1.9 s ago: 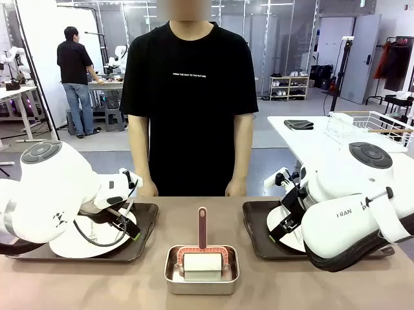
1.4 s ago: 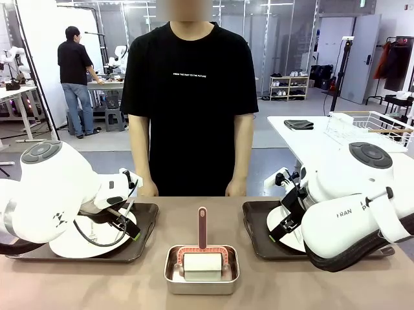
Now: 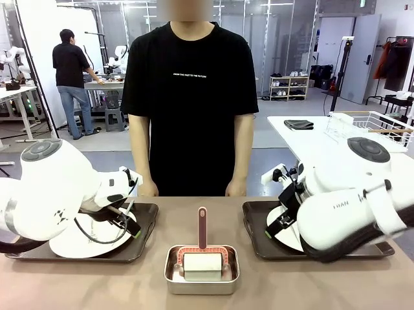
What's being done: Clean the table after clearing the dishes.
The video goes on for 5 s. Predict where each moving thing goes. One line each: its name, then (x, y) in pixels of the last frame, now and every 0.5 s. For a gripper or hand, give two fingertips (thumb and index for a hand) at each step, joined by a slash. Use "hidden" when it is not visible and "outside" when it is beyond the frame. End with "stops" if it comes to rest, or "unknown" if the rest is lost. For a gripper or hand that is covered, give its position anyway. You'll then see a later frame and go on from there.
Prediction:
hand on the left: (157, 198)/(151, 205) (157, 198)/(151, 205) (157, 198)/(151, 205) (157, 198)/(151, 205) (157, 198)/(151, 205) (157, 198)/(151, 205) (157, 198)/(151, 205) (159, 198)/(153, 205) (171, 197)/(165, 205) (197, 195)/(191, 204) (219, 201)/(213, 208)
hand on the right: (227, 197)/(233, 205) (227, 197)/(233, 205) (227, 197)/(233, 205) (227, 197)/(233, 205) (227, 197)/(233, 205) (228, 197)/(233, 205) (228, 197)/(234, 205) (230, 197)/(235, 205) (239, 196)/(245, 204) (253, 192)/(257, 197) (288, 198)/(295, 199)
robot's left gripper: (136, 235)/(116, 221) (132, 204)/(115, 200) (98, 190)/(89, 194) (51, 185)/(50, 197) (12, 187)/(14, 202) outside outside outside stops
robot's right gripper: (291, 219)/(270, 234) (298, 198)/(279, 205) (310, 196)/(297, 194) (330, 203)/(322, 189) (353, 203)/(347, 186) (393, 207)/(389, 188) outside/(412, 191) stops

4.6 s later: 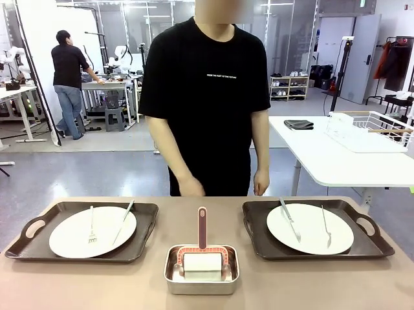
dark brown tray: (317, 229) (317, 229) (317, 229) (311, 211) (308, 186) (311, 158) (310, 140) stops
white plate: (310, 229) (310, 229) (310, 229) (307, 209) (306, 183) (309, 155) (310, 138) stops
silver knife: (290, 220) (290, 220) (290, 220) (288, 203) (291, 181) (301, 156) (307, 140) (309, 141) (311, 142) (311, 142) hidden
silver fork: (326, 227) (326, 227) (326, 227) (321, 205) (316, 178) (314, 151) (310, 135) (310, 135) (311, 136) (311, 136) hidden
hand on the left: (203, 195)/(197, 203) (223, 203)/(217, 209) (244, 210)/(237, 215) (245, 202)/(238, 204) (256, 186)/(249, 187) (286, 164)/(280, 167) (306, 150)/(301, 154) (308, 150)/(303, 153) (299, 152)/(294, 155) (279, 163)/(273, 167) (270, 174)/(263, 178)
hand on the right: (256, 191)/(260, 196) (296, 199)/(304, 200) (335, 208)/(348, 205) (328, 189)/(337, 186) (311, 165)/(316, 162) (296, 143)/(300, 140) (285, 129)/(288, 127) outside outside (272, 127)/(277, 125) (281, 123)/(287, 123)
robot's right gripper: outside/(411, 192) outside/(411, 192) outside/(411, 192) outside/(411, 192) outside/(411, 192) outside/(411, 192) outside/(411, 192) outside/(411, 191) (379, 177)/(377, 163) (311, 176)/(311, 172) (274, 200)/(275, 206)

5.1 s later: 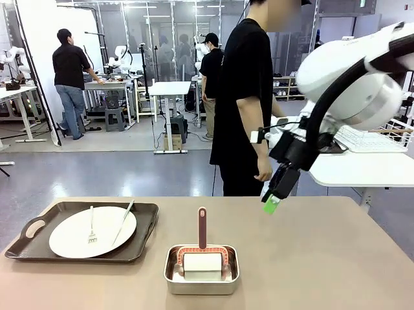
hand on the right: (283, 123)/(289, 123) (286, 111)/(292, 110) outside outside outside outside outside outside outside outside outside
robot's right gripper: (267, 204)/(268, 211) (260, 211)/(262, 221) (261, 209)/(263, 219) (237, 209)/(238, 221) (221, 206)/(223, 220) (218, 204)/(219, 217) (217, 204)/(218, 217) (210, 213)/(209, 226) (204, 222)/(204, 235) (204, 228)/(204, 239) (204, 232)/(204, 236)

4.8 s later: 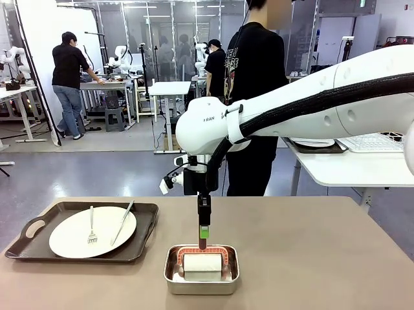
pink lint roller: (202, 252) (202, 251) (202, 251) (202, 251) (205, 241) (216, 218) (230, 209) (244, 214) (256, 215) (257, 216) (256, 220)
silver knife: (311, 142) (311, 142) (311, 141) (311, 140) hidden (304, 110) hidden hidden hidden hidden hidden
hand on the left: outside outside outside (307, 139)/(303, 142) outside (301, 104)/(298, 110) (303, 97)/(299, 103) outside outside outside outside
robot's right gripper: (204, 231)/(204, 237) (204, 232)/(204, 234) (204, 232)/(204, 233) (204, 231)/(204, 234) (206, 228)/(206, 231) (219, 195)/(217, 197) (245, 194)/(241, 195) (260, 205)/(255, 205) (267, 203)/(262, 202) (269, 203)/(263, 202) (269, 209)/(263, 207)

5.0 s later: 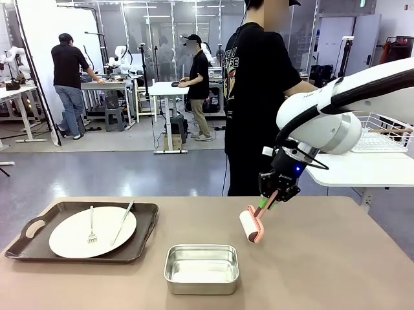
pink lint roller: (256, 220) (259, 223) (261, 225) (268, 226) (281, 226) (301, 225) (319, 224) (331, 223) (343, 222) (354, 222) (364, 221)
white plate: hidden hidden hidden (309, 130) (312, 124) (310, 120) (307, 119) (310, 120) (313, 119) (308, 116) (306, 115)
dark gray cloth: hidden hidden hidden (304, 133) (306, 125) (310, 120) (310, 120) (319, 121) (317, 119) (309, 115) (305, 113)
hand on the left: outside outside (304, 132)/(312, 130) (303, 131)/(311, 131) (306, 122)/(315, 121) (309, 119)/(321, 118) (304, 121)/(315, 121) (311, 122)/(322, 122) (308, 119)/(320, 119) (302, 115)/(312, 115) (299, 110)/(306, 112)
hand on the right: outside outside (290, 133)/(287, 136) (289, 128)/(290, 132) (290, 121)/(292, 125) (287, 118)/(290, 122) outside outside (289, 112)/(293, 117) (286, 110)/(292, 117) (285, 109)/(292, 115)
robot's right gripper: (269, 209)/(263, 207) (274, 215)/(269, 212) (277, 217)/(272, 213) (281, 218)/(277, 214) (298, 218)/(294, 214) (320, 217)/(316, 213) (335, 215)/(330, 211) (348, 215)/(344, 211) (361, 214)/(356, 210) (371, 213)/(366, 209) (381, 210)/(375, 207)

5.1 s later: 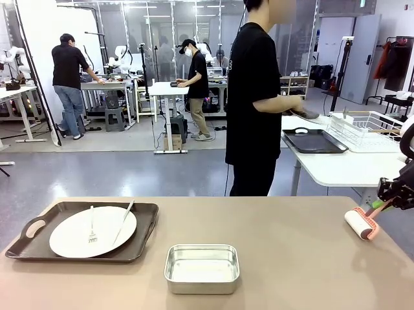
pink lint roller: (366, 220) (360, 211) (354, 194) (356, 195) (356, 196) (354, 194) (314, 185) (265, 188) (230, 204) (212, 222) (199, 238)
white plate: (307, 115) (309, 105) (376, 74) (384, 99) (389, 113) (391, 117) stops
dark gray cloth: (303, 112) (289, 105) (291, 107) hidden hidden (294, 115) (295, 122) (297, 127) (299, 127) hidden hidden
hand on the left: (298, 108)/(305, 110) (329, 103)/(323, 109) (382, 65)/(377, 72) (389, 83)/(391, 88) (394, 94)/(403, 94) (380, 108)/(382, 111) (312, 143)/(305, 148) outside outside outside (167, 189)/(164, 196)
hand on the right: (285, 108)/(292, 115) (287, 99)/(289, 107) (287, 99)/(289, 105) outside outside outside (284, 129)/(288, 119) outside outside (267, 155)/(271, 154) (248, 182)/(253, 183)
robot's right gripper: (381, 209)/(376, 206) (376, 201)/(371, 198) (370, 184)/(365, 181) (373, 185)/(368, 181) (373, 185)/(368, 181) (373, 184)/(368, 181) (329, 168)/(325, 166) (275, 169)/(271, 169) (236, 183)/(233, 186) (215, 202)/(212, 206) (201, 217)/(199, 222)

